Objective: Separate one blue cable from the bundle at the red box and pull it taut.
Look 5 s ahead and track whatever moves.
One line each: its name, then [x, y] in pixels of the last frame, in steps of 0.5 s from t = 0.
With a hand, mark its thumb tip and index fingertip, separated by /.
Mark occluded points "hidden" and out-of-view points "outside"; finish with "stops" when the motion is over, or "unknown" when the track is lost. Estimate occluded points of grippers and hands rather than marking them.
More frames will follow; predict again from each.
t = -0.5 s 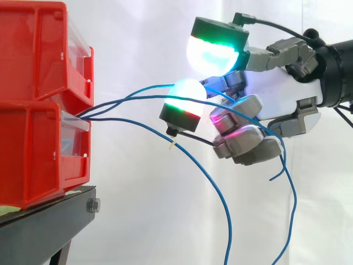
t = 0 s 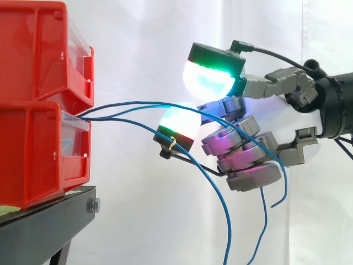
blue cable: [220, 121] [219, 130] [218, 138] [217, 120] [218, 104] [218, 119] [217, 122] [218, 122] [218, 128] [217, 124] [216, 119]
blue cable: [208, 115] [208, 122] [208, 130] [206, 140] [197, 155] [194, 156] stops
five-fingered robot hand: [205, 86]/[183, 116] [205, 99]/[183, 129] [205, 112]/[183, 142] [197, 88]/[178, 121] [190, 64]/[174, 100] [194, 85]/[178, 120] [193, 88]/[178, 123] [193, 91]/[180, 124] [194, 105]/[181, 132] [192, 103]/[179, 127] [190, 97]/[177, 119]

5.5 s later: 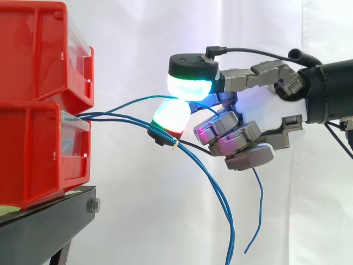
blue cable: [215, 113] [215, 129] [224, 128] [248, 128] [259, 129] [259, 127] stops
blue cable with yellow tag: [189, 155] [190, 155] [189, 155] [145, 173] [115, 184] stops
five-fingered robot hand: [188, 91]/[174, 111] [190, 107]/[174, 128] [204, 108]/[188, 130] [252, 116]/[237, 140] [286, 124]/[269, 147] [291, 123]/[272, 146] stops

